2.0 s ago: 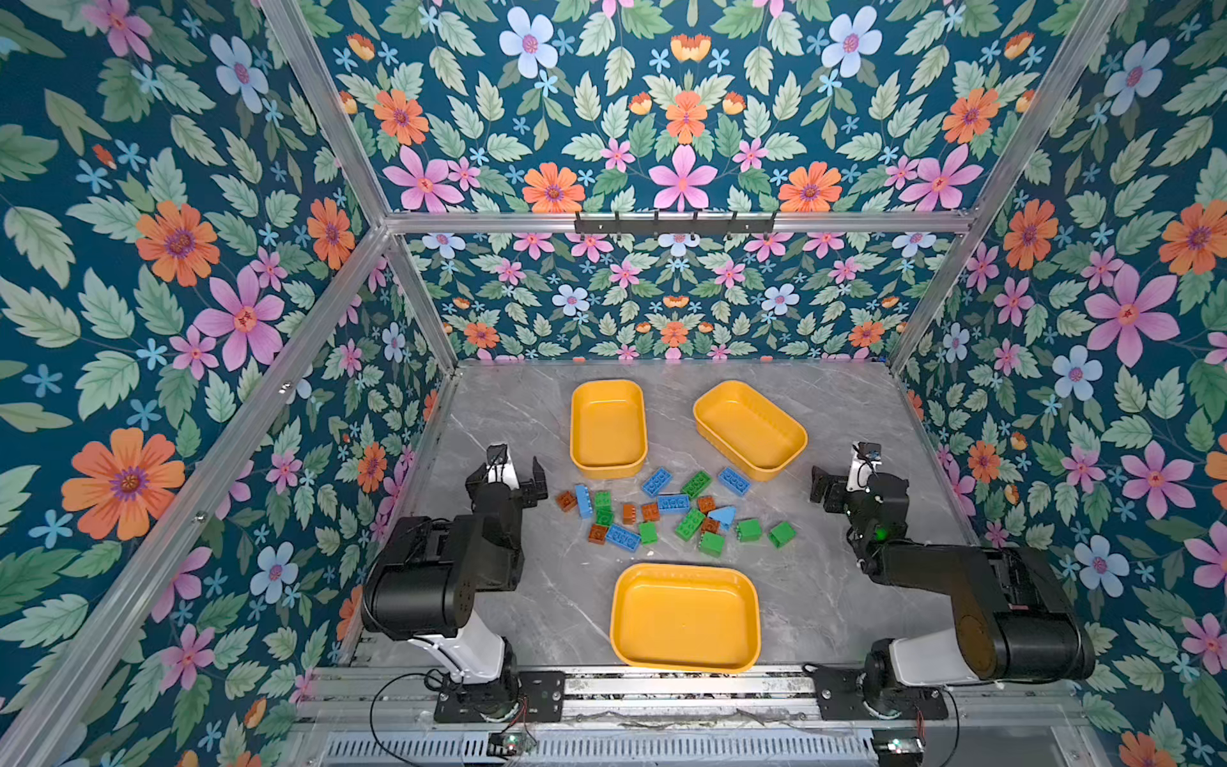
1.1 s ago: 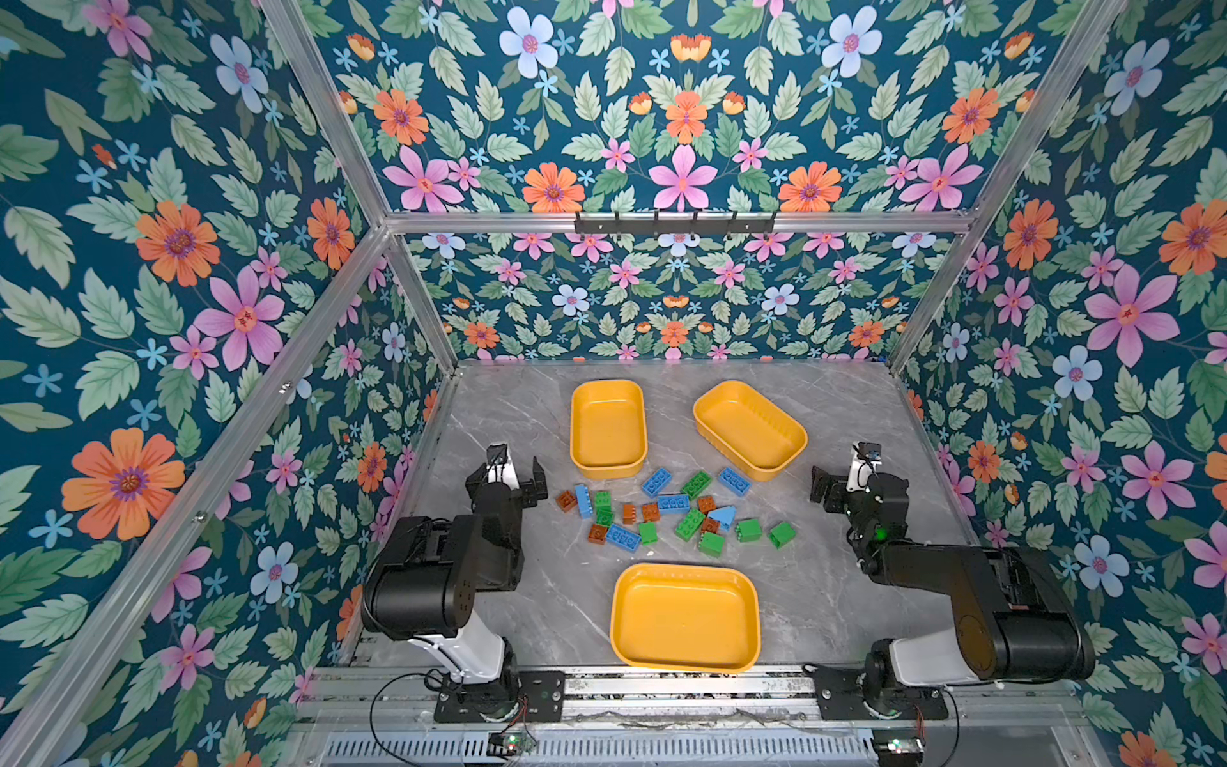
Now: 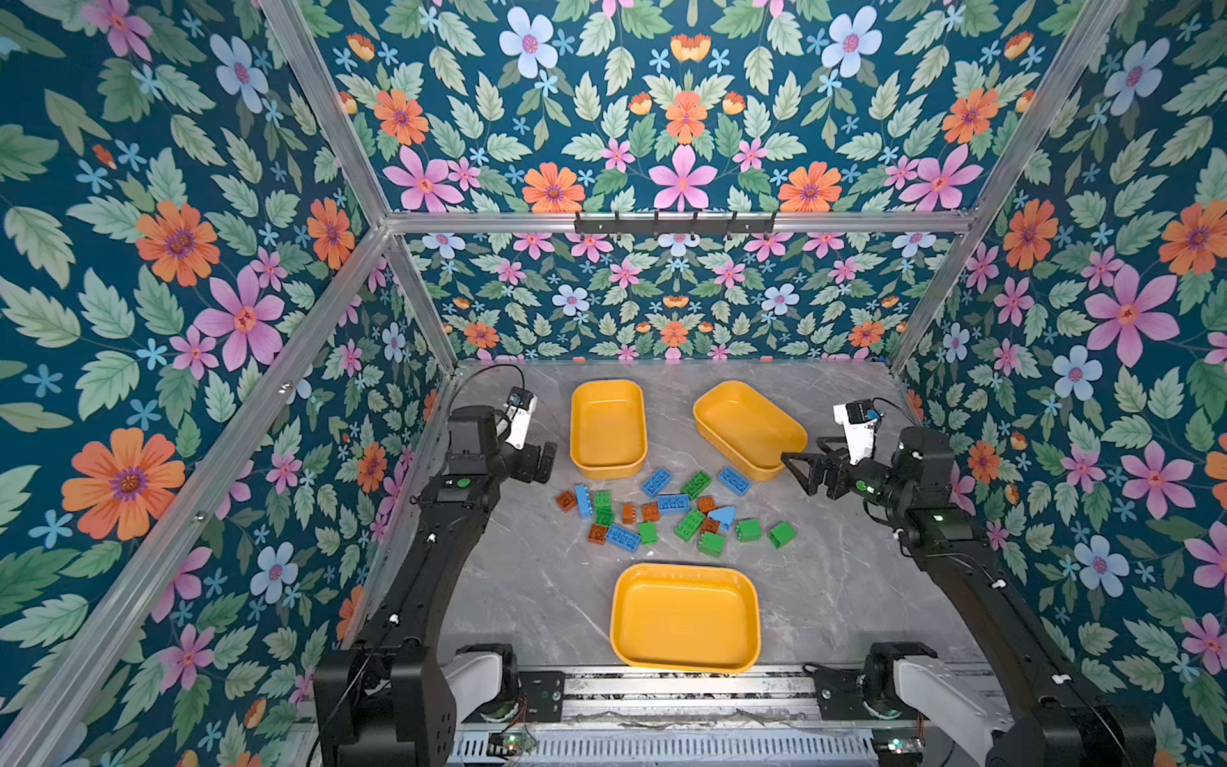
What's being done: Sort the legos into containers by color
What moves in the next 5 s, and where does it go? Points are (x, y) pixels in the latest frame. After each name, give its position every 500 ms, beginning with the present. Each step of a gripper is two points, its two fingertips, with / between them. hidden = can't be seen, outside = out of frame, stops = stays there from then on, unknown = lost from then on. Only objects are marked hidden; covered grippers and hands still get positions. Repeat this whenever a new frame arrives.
small orange lego brick: (566, 500) (566, 500) hidden hidden hidden hidden hidden hidden (592, 416) stops
robot's left gripper: (507, 430)/(553, 445) (538, 484)/(567, 509) (554, 488)/(573, 511) (564, 495)/(572, 506) (555, 475)/(564, 485) (576, 411)/(588, 418) (581, 402)/(600, 404) (562, 421)/(594, 419) (558, 490)/(584, 484) (571, 504)/(590, 499) (575, 495)/(584, 493)
robot's right gripper: (783, 455)/(816, 440) (751, 489)/(772, 466) (749, 489)/(771, 467) (752, 493)/(776, 470) (749, 489)/(771, 467) (745, 475)/(765, 457) (740, 471)/(763, 457) (739, 474)/(761, 462) stops

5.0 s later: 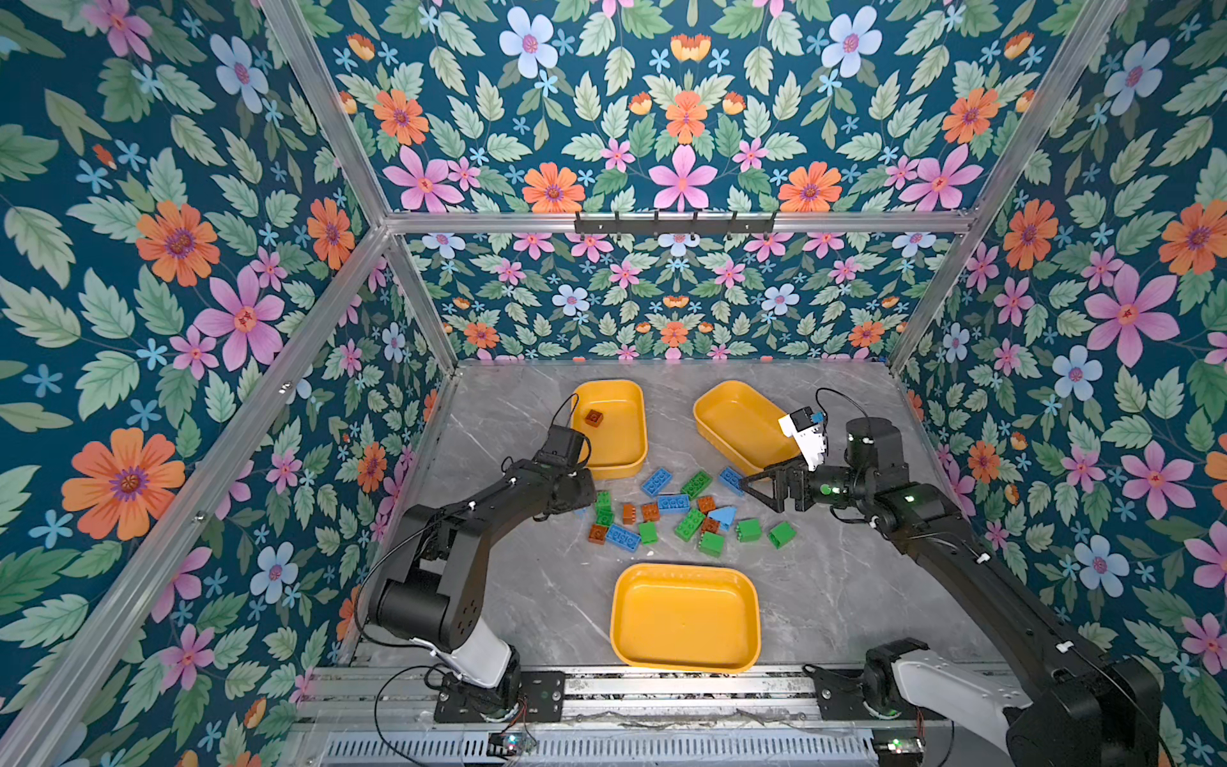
green lego brick: (602, 500) (602, 500) (602, 500) hidden (602, 500) (602, 500) hidden hidden hidden hidden (651, 601)
robot's left gripper: (575, 498)/(584, 496) (590, 447)/(600, 445) (683, 406)/(692, 406) (712, 399)/(720, 402) (703, 387)/(728, 396) (632, 451)/(663, 457) (586, 497)/(616, 500) (596, 502)/(610, 503) (612, 484)/(626, 485) (640, 569)/(655, 572) (635, 562)/(664, 568)
robot's right gripper: (740, 482)/(763, 471) (744, 469)/(770, 460) (755, 453)/(782, 447) (756, 451)/(783, 445) (757, 453)/(785, 447) (749, 466)/(770, 458) (737, 481)/(756, 474) stops

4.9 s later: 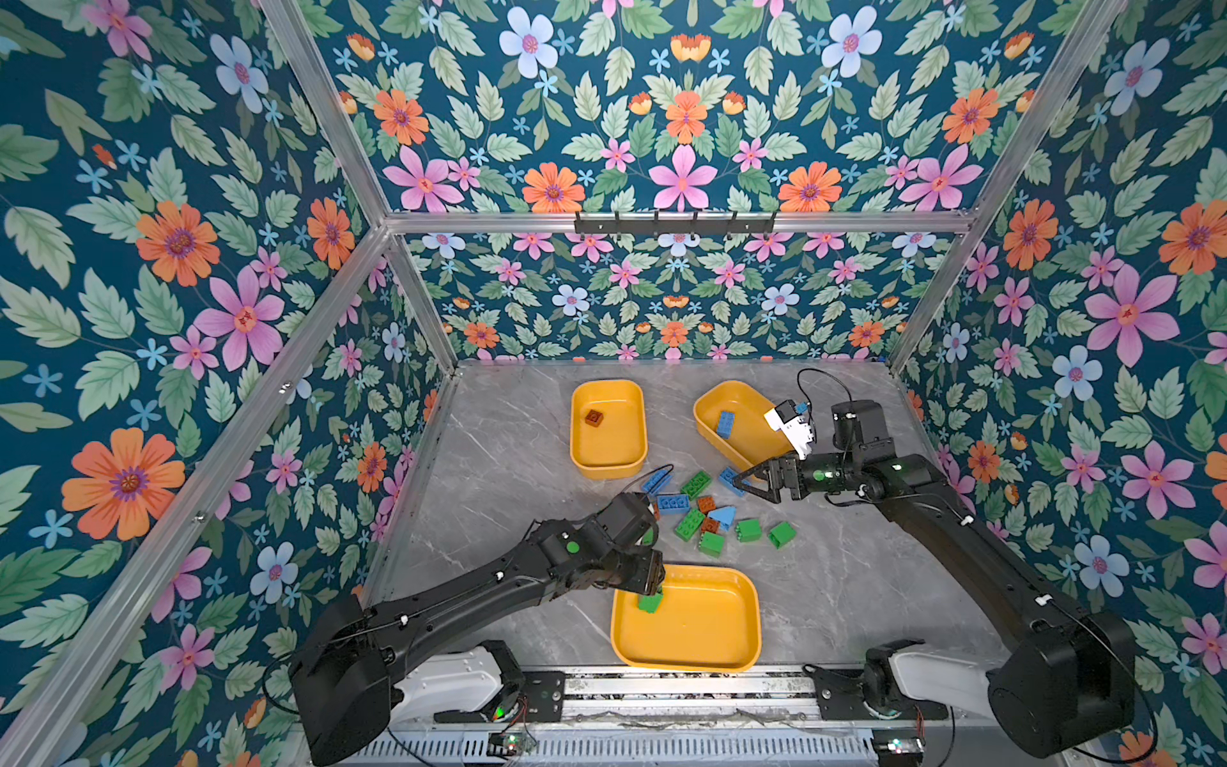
robot's left gripper: (634, 570)/(662, 577) (593, 515)/(623, 517) (594, 517)/(619, 521) (600, 520)/(614, 523) (610, 494)/(624, 496) (641, 558)/(655, 562) (628, 572)/(657, 578) (591, 534)/(620, 528) (582, 538)/(604, 520) (588, 541)/(602, 530) (588, 492)/(600, 484)

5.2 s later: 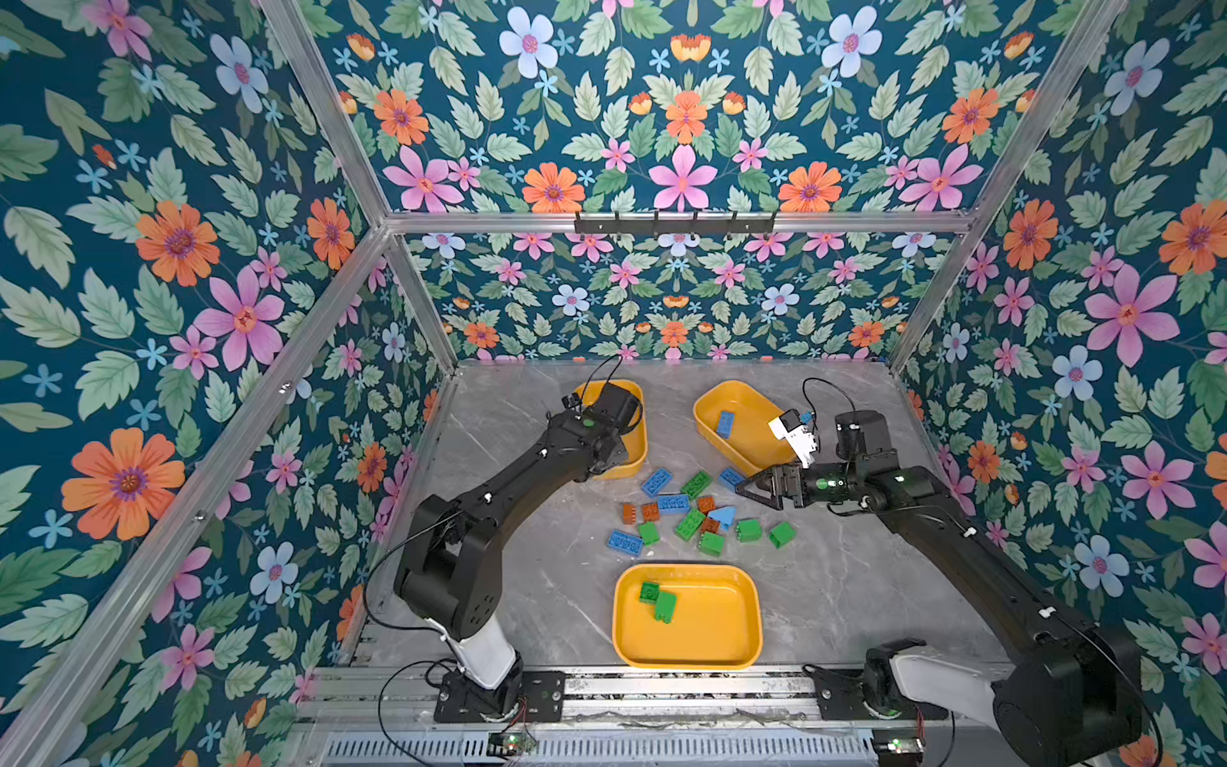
small orange lego brick: (627, 512) (627, 512) (627, 512) hidden hidden hidden hidden hidden (613, 439) hidden (613, 439)
robot's left gripper: (590, 463)/(602, 457) (591, 429)/(603, 428) (577, 428)/(607, 426) (605, 488)/(637, 487) (619, 511)/(640, 512) (625, 508)/(635, 509) (604, 442)/(613, 442) (598, 425)/(606, 426) (587, 420)/(616, 422) (595, 490)/(629, 488) (604, 539)/(630, 519)

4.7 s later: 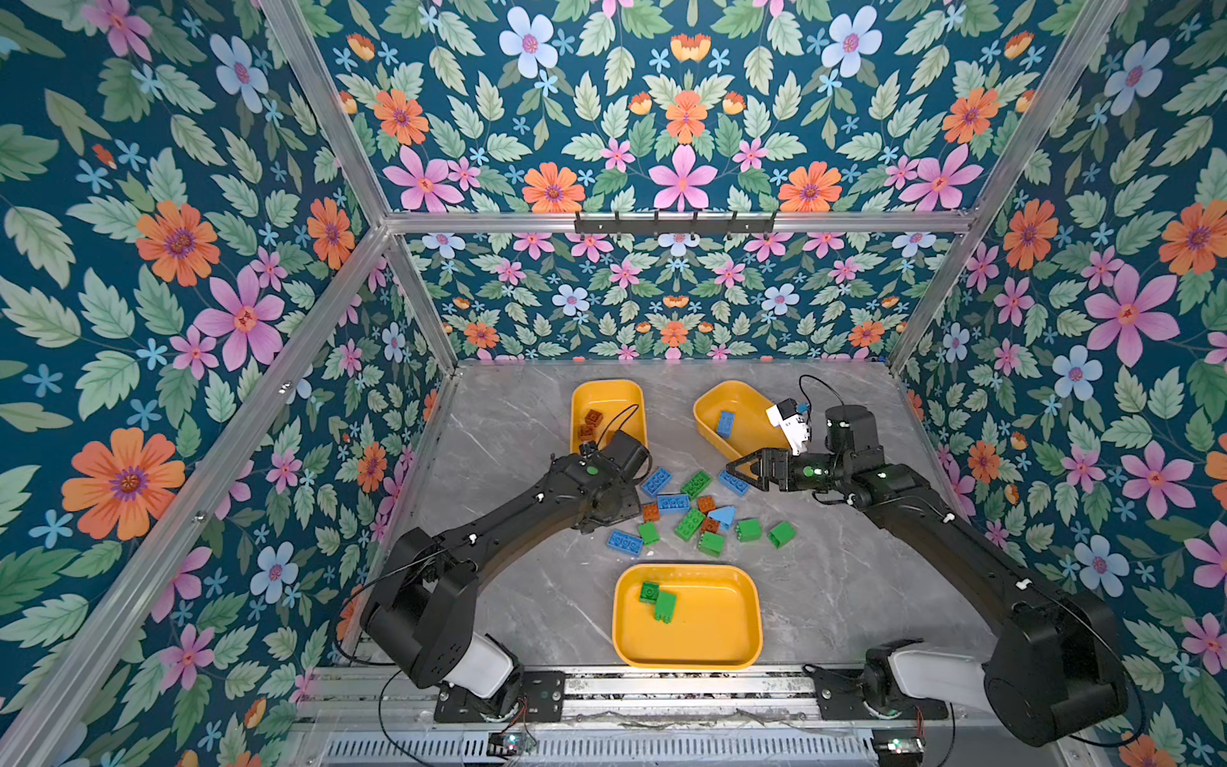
long blue lego brick: (625, 543) (625, 543) hidden (625, 520) hidden hidden hidden (717, 426) stops
robot's left gripper: (595, 518)/(627, 507) (610, 544)/(634, 524) (618, 554)/(631, 541) (619, 516)/(630, 507) (663, 441)/(676, 439) (709, 406)/(721, 408) (712, 396)/(723, 400) (704, 381)/(729, 393) (678, 421)/(709, 435) (657, 466)/(680, 480) (653, 468)/(672, 482)
robot's right gripper: (728, 467)/(750, 468) (729, 473)/(751, 473) (729, 476)/(751, 476) (728, 476)/(751, 476) (732, 468)/(756, 467) (744, 458)/(770, 458) (751, 460)/(777, 461) (751, 459)/(777, 460) (749, 462)/(774, 464) (748, 469)/(771, 471) (748, 474)/(772, 476)

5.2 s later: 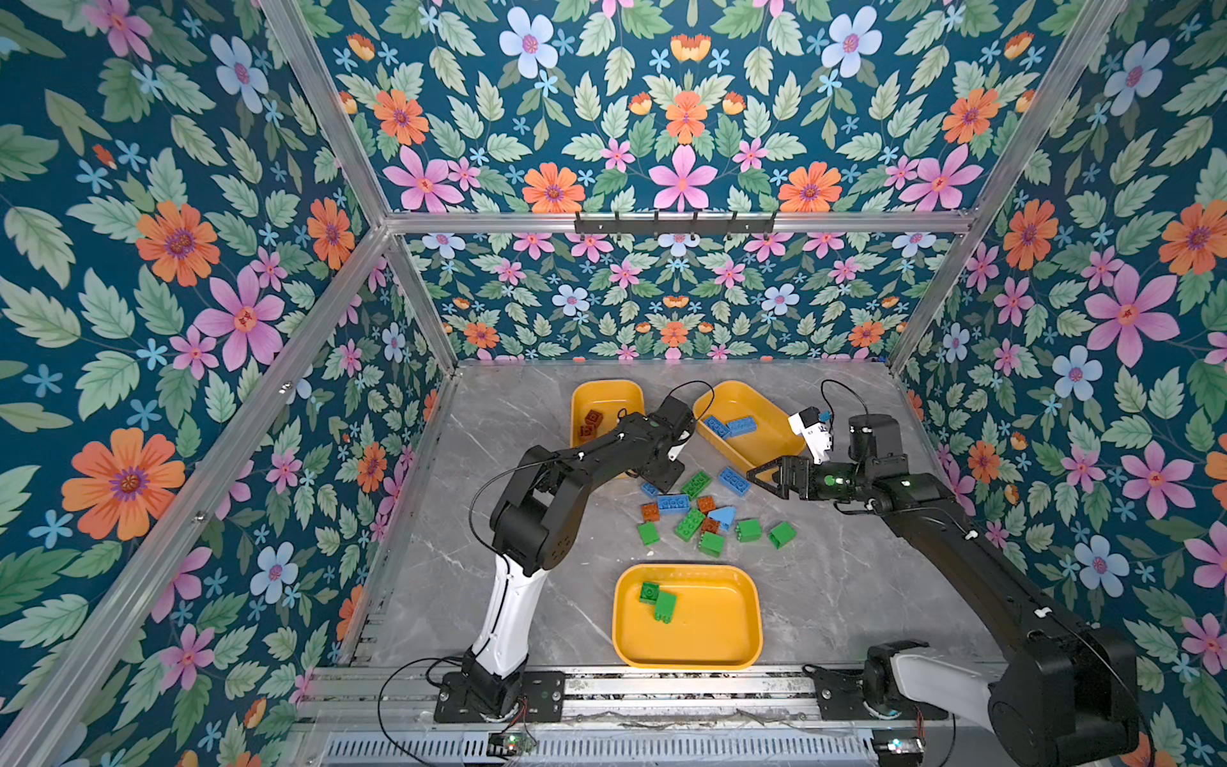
long blue lego brick: (656, 483) (656, 485) (665, 460) hidden hidden (721, 408) stops
robot's left gripper: (651, 471)/(668, 484) (656, 480)/(665, 487) (668, 454)/(679, 461) (714, 415)/(725, 419) (731, 395)/(743, 399) (720, 383)/(747, 391) (682, 431)/(712, 440) (647, 501)/(677, 506) (640, 517)/(666, 521) (631, 509)/(655, 513) (634, 510)/(645, 511)

